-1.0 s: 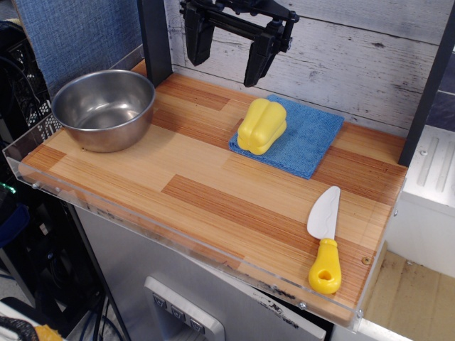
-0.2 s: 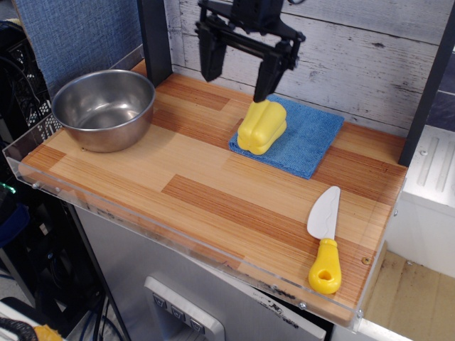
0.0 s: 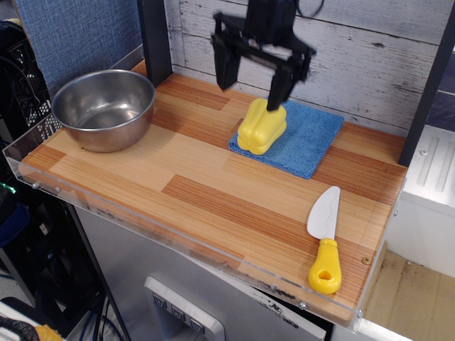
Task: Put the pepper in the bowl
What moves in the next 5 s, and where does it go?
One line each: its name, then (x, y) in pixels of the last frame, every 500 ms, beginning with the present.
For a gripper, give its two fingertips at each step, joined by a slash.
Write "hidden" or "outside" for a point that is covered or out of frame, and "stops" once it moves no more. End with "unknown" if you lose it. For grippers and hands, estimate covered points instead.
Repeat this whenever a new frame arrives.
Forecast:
yellow bell pepper: (262, 126) (262, 126) (262, 126) (251, 101) (241, 76) (152, 50) (98, 67) (91, 76) (78, 83) (84, 100) (90, 117)
black robot gripper: (225, 89)/(272, 110) (228, 115)/(274, 135) (229, 139)/(273, 155) (221, 116)/(264, 130) (214, 93)/(256, 104) (127, 63)/(168, 74) (71, 82)/(114, 94) (63, 91)/(104, 103) (50, 97)/(90, 107) (61, 76)/(105, 87) (73, 55)/(121, 67)

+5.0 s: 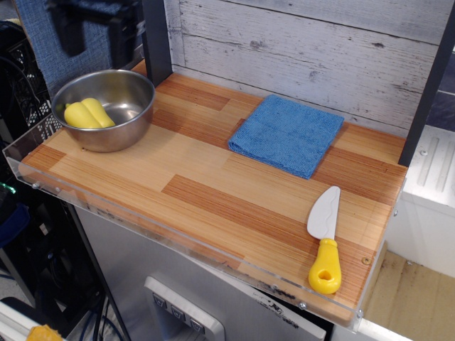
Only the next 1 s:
black robot gripper: (73, 55)/(121, 67) (111, 57)/(159, 72) (150, 59)/(197, 77)

